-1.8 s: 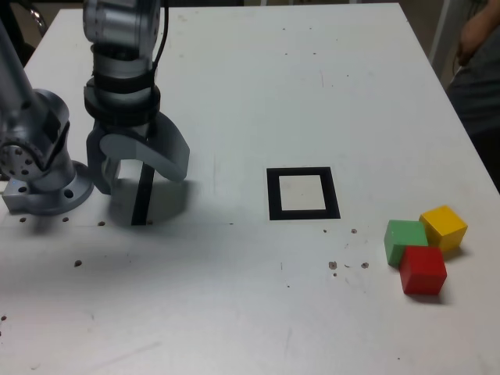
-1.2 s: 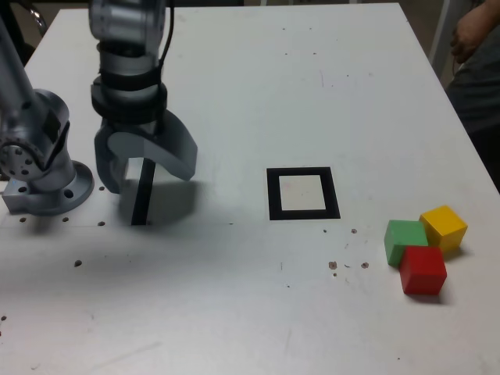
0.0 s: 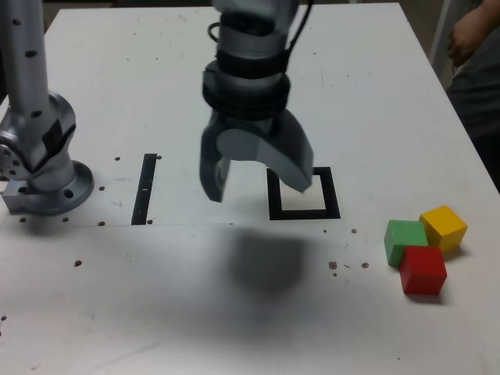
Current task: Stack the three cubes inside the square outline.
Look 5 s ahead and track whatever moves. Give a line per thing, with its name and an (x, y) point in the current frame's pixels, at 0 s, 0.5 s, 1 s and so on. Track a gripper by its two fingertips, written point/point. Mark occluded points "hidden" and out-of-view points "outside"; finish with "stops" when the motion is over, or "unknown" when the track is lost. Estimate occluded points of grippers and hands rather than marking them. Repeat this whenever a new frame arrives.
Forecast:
red cube: (423, 270) (423, 270) (423, 270) (423, 270) (423, 270) (423, 270) (423, 270) (418, 270) (404, 252) (374, 208) (326, 160)
gripper: (297, 207)/(222, 191) (346, 221)/(266, 204) (404, 248)/(317, 231) (454, 269)/(362, 255) (469, 292)/(379, 278) (460, 307)/(379, 293) (418, 307)/(391, 302) (418, 305)/(394, 301) (412, 289)/(388, 285) (372, 235)/(347, 231) (314, 180)/(291, 176)

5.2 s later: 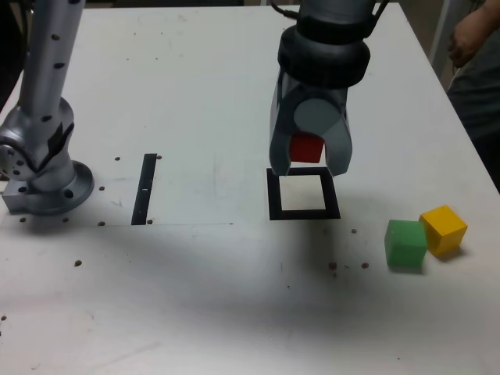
red cube: (307, 141) (307, 158) (307, 174) (305, 180) (308, 184) stops
gripper: (310, 173)/(288, 170) (309, 185)/(288, 182) (311, 203)/(291, 200) (325, 211)/(289, 206) (352, 216)/(285, 206) (349, 171)/(280, 167) (400, 160)/(325, 153) (464, 184)/(382, 174) outside/(417, 197) (496, 226)/(414, 197) (478, 245)/(408, 202)

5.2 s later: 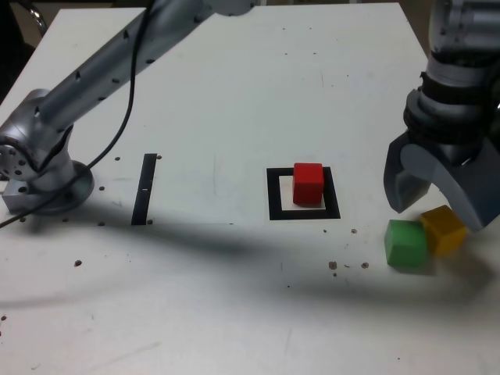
yellow cube: (443, 230) (443, 230) (443, 232) (442, 234) (441, 235) (435, 226) (425, 194) (380, 153) (336, 137) (319, 149) (314, 157)
green cube: (405, 244) (405, 244) (408, 248) (410, 252) stops
gripper: (480, 251)/(410, 208) (487, 260)/(420, 217) (467, 267)/(409, 229) (443, 260)/(417, 244) (440, 261)/(419, 248) (434, 256)/(413, 243) (433, 224)/(411, 213) (386, 180)/(363, 171) (338, 159)/(315, 154) (325, 177)/(303, 174) (326, 184)/(304, 181)

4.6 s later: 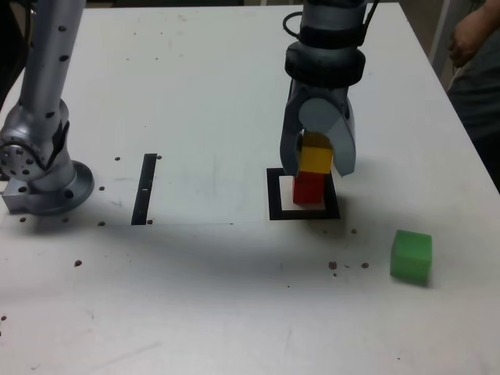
green cube: (412, 255) (412, 255) (412, 255) (412, 255) (412, 255) (412, 255) (412, 255) (412, 255) (409, 254) (403, 253) (394, 216)
gripper: (324, 178)/(303, 174) (324, 185)/(302, 182) (364, 187)/(294, 177) (368, 146)/(296, 140) (430, 126)/(346, 119) (459, 191)/(373, 172) (448, 258)/(369, 231) (433, 276)/(379, 258) (403, 263)/(383, 257) (403, 264)/(383, 257) (399, 242)/(378, 236)

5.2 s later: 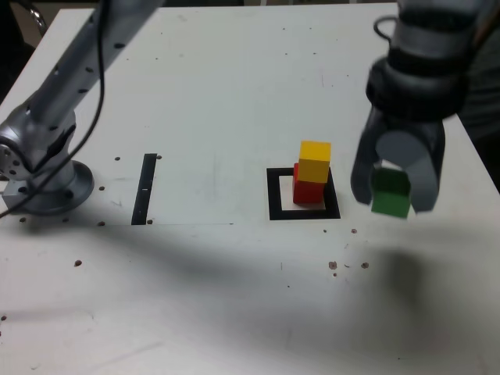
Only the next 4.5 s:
green cube: (391, 192) (351, 149) (317, 116) (305, 123) (307, 129) (312, 136) (315, 140) stops
gripper: (398, 208)/(377, 203) (361, 144)/(339, 140) (321, 129)/(300, 125) (310, 135)/(291, 131) (317, 145)/(298, 141) (370, 155)/(296, 141) (367, 139)/(291, 128) (322, 107)/(245, 100) (250, 123)/(176, 116) (199, 159)/(130, 149)

